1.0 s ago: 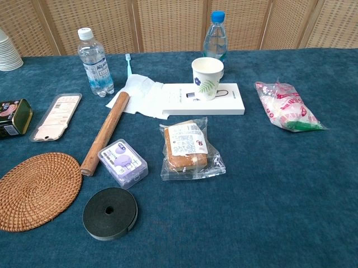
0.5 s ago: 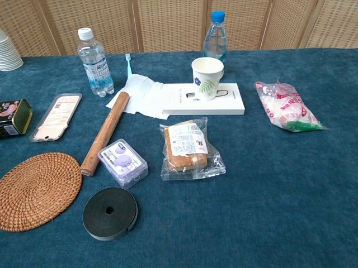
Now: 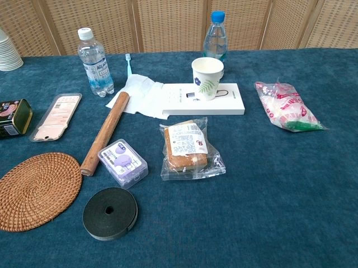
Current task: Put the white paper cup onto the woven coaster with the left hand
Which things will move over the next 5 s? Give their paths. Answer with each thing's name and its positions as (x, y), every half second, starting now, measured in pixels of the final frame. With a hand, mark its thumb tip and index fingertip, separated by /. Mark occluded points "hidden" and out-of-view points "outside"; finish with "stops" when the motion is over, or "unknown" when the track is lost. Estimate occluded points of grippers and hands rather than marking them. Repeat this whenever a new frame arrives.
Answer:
white paper cup with leaf print: (207, 79) (207, 79) (207, 79) (207, 79) (207, 79) (207, 79) (207, 79) (207, 80) (206, 73) (185, 64) (103, 73)
left robot hand: outside (51, 40)/(78, 27) (110, 53)/(130, 28) (149, 64)/(167, 34) (176, 69)/(192, 40) (202, 76)/(217, 50) (212, 82)/(226, 58) (209, 79)/(220, 62) (208, 70)/(217, 55) (185, 57)/(197, 40) (95, 66)/(118, 53)

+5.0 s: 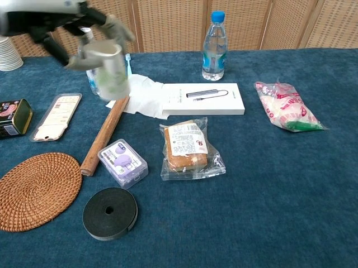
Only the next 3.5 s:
white paper cup with leaf print: (108, 70) (26, 111) (8, 156) (15, 166) (20, 169) stops
left robot hand: (101, 63)/(123, 50) (9, 108)/(43, 95) (0, 159)/(24, 142) (1, 171)/(34, 153) (4, 175)/(41, 153) (1, 179)/(45, 151) (0, 178)/(51, 135) (0, 161)/(47, 118)

